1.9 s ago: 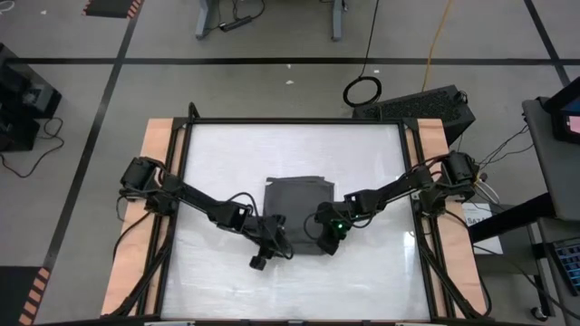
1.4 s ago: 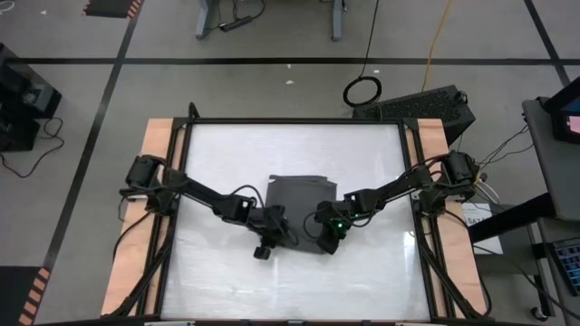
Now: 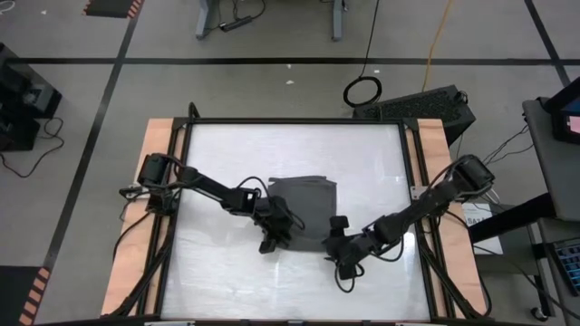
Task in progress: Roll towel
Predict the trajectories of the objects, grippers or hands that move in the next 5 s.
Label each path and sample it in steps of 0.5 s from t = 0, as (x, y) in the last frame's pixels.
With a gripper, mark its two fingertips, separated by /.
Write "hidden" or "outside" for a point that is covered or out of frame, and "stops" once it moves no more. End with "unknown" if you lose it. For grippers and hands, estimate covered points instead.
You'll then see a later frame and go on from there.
dark gray towel: (302, 215) (301, 214) (294, 216) (302, 218) (303, 227) (297, 231) stops
robot's left gripper: (289, 239)/(287, 247) (288, 241)/(285, 248) (282, 248)/(276, 258) (278, 240)/(274, 251) (274, 254)/(273, 255) stops
robot's right gripper: (325, 257)/(323, 244) (323, 253)/(323, 240) (326, 244)/(326, 243) (323, 253)/(323, 252) (321, 265)/(321, 264) (324, 267)/(325, 267) (325, 264)/(326, 263) (327, 266)/(328, 261) (327, 277)/(325, 267) (321, 276)/(318, 258) (317, 263)/(318, 259)

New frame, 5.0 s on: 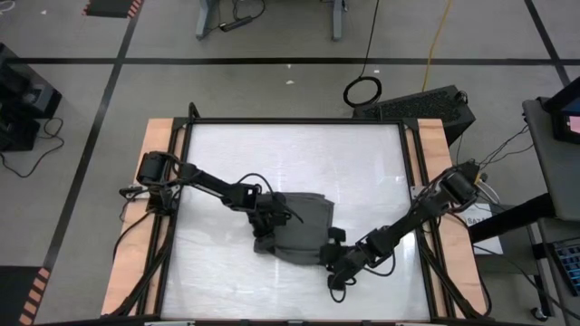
dark gray towel: (295, 228) (295, 235) (298, 235) (301, 235) (304, 235) (306, 235) (307, 237) (304, 238) (299, 245) (299, 254) (302, 253)
robot's left gripper: (271, 252)/(271, 253) (268, 256)/(266, 260) (260, 260)/(254, 268) (261, 266)/(254, 275) (268, 251)/(264, 261) (271, 246)/(266, 255) (277, 246)/(272, 255) (278, 249)/(273, 257) (268, 268)/(268, 269) (273, 277)/(273, 277) (277, 272)/(277, 272)
robot's right gripper: (317, 263)/(318, 259) (320, 269)/(320, 269) (316, 270)/(317, 269) (314, 270)/(314, 269) (314, 271)/(314, 271) (316, 275)/(316, 274) (315, 276)/(316, 275) (315, 275)/(315, 275) (316, 281)/(317, 279) (325, 292)/(326, 290) (333, 299)/(333, 293)

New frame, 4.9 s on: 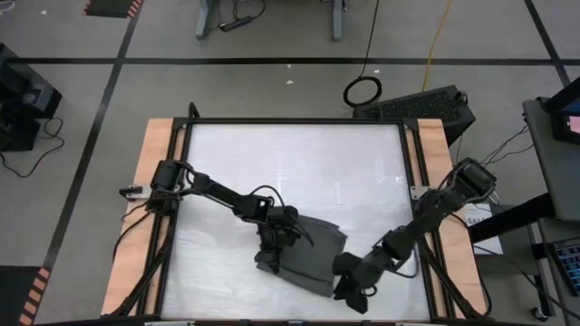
dark gray towel: (302, 254) (302, 251) (303, 249) (304, 247) (305, 245) (307, 244) (307, 244) (309, 244) (310, 243) (308, 244) (306, 245)
robot's left gripper: (277, 272)/(277, 272) (278, 271)/(278, 271) (278, 271)/(278, 271) (279, 270)/(279, 271) (288, 261)/(284, 268) (274, 273)/(265, 281) (283, 257)/(276, 266) (282, 257)/(277, 263) (283, 261)/(282, 262) (281, 259)/(280, 260) (280, 256)/(279, 257)
robot's right gripper: (335, 299)/(334, 294) (325, 307)/(321, 294) (320, 298)/(318, 289) (325, 285)/(323, 275) (328, 282)/(328, 273) (328, 281)/(328, 272) (327, 281)/(327, 272) (327, 282)/(328, 273) (329, 288)/(327, 273) (328, 285)/(328, 269) (329, 277)/(329, 276)

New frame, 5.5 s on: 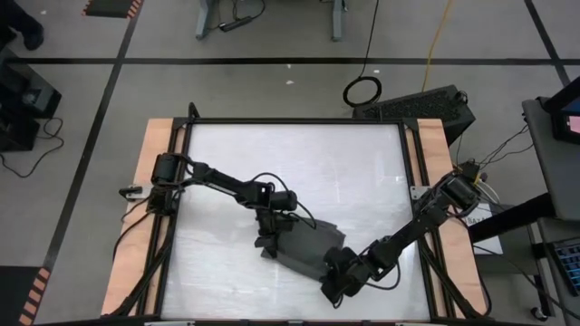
dark gray towel: (304, 246) (305, 247) (306, 244) (311, 240) (317, 240) (318, 243) (308, 247) (299, 252) (295, 255) (300, 247) (300, 243)
robot's left gripper: (274, 256)/(273, 257) (275, 255)/(274, 259) (284, 244)/(278, 254) (277, 249)/(269, 259) (284, 240)/(277, 250) (291, 238)/(283, 247) (282, 244)/(278, 248) (270, 263)/(270, 264) (265, 269)/(265, 270) (276, 260)/(276, 261) (276, 257)/(276, 258)
robot's right gripper: (325, 282)/(325, 281) (323, 278)/(323, 277) (322, 275)/(322, 274) (320, 272)/(321, 272) (318, 275)/(318, 275) (319, 279)/(320, 278) (318, 279)/(319, 278) (325, 286)/(326, 284) (327, 287)/(330, 278) (332, 294)/(330, 281) (324, 276)/(323, 260)

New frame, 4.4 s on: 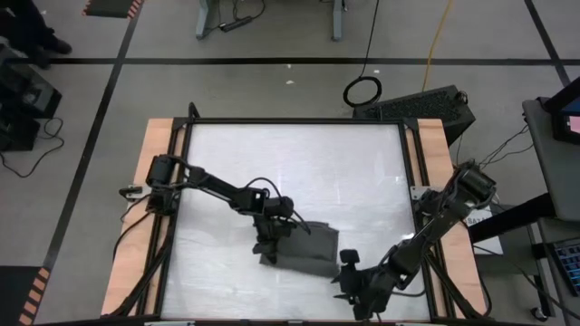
dark gray towel: (300, 248) (300, 244) (301, 240) (301, 239) (301, 243) (303, 246) (304, 247) (305, 248) (303, 255) (298, 266) (297, 263)
robot's left gripper: (275, 262)/(274, 263) (276, 257)/(276, 258) (275, 258)/(275, 259) (283, 250)/(280, 256) (280, 231)/(274, 242) (276, 250)/(268, 261) (274, 257)/(266, 267) (278, 247)/(271, 261) (271, 266)/(271, 267) (269, 264)/(269, 264) (266, 261)/(266, 261)
robot's right gripper: (334, 296)/(332, 284) (325, 279)/(323, 263) (325, 265)/(325, 253) (326, 261)/(326, 260) (325, 265)/(325, 264) (323, 272)/(323, 271) (322, 273)/(323, 272) (321, 273)/(322, 273) (322, 286)/(322, 285) (322, 290)/(322, 288) (321, 289)/(323, 281)

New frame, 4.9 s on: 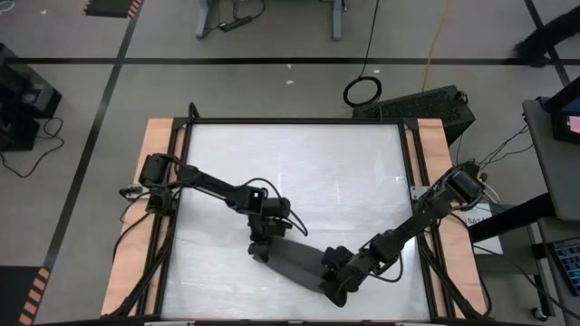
dark gray towel: (297, 264) (297, 257) (296, 250) (296, 244) (297, 241) (297, 242) (294, 249) (294, 247) (294, 246) (294, 248) (285, 264)
robot's left gripper: (267, 260)/(267, 261) (272, 259)/(272, 259) (273, 252)/(273, 252) (273, 248)/(273, 248) (275, 246)/(275, 247) (285, 235)/(279, 243) (281, 256)/(272, 267) (276, 245)/(270, 256) (275, 247)/(267, 261) (271, 246)/(269, 251) (261, 267)/(261, 268)
robot's right gripper: (320, 287)/(322, 281) (322, 298)/(320, 286) (321, 280)/(320, 269) (319, 266)/(319, 252) (323, 256)/(324, 245) (324, 256)/(324, 255) (320, 260)/(320, 260) (312, 257)/(312, 256) (312, 260)/(312, 260) (308, 264)/(308, 262) (313, 278)/(311, 268)

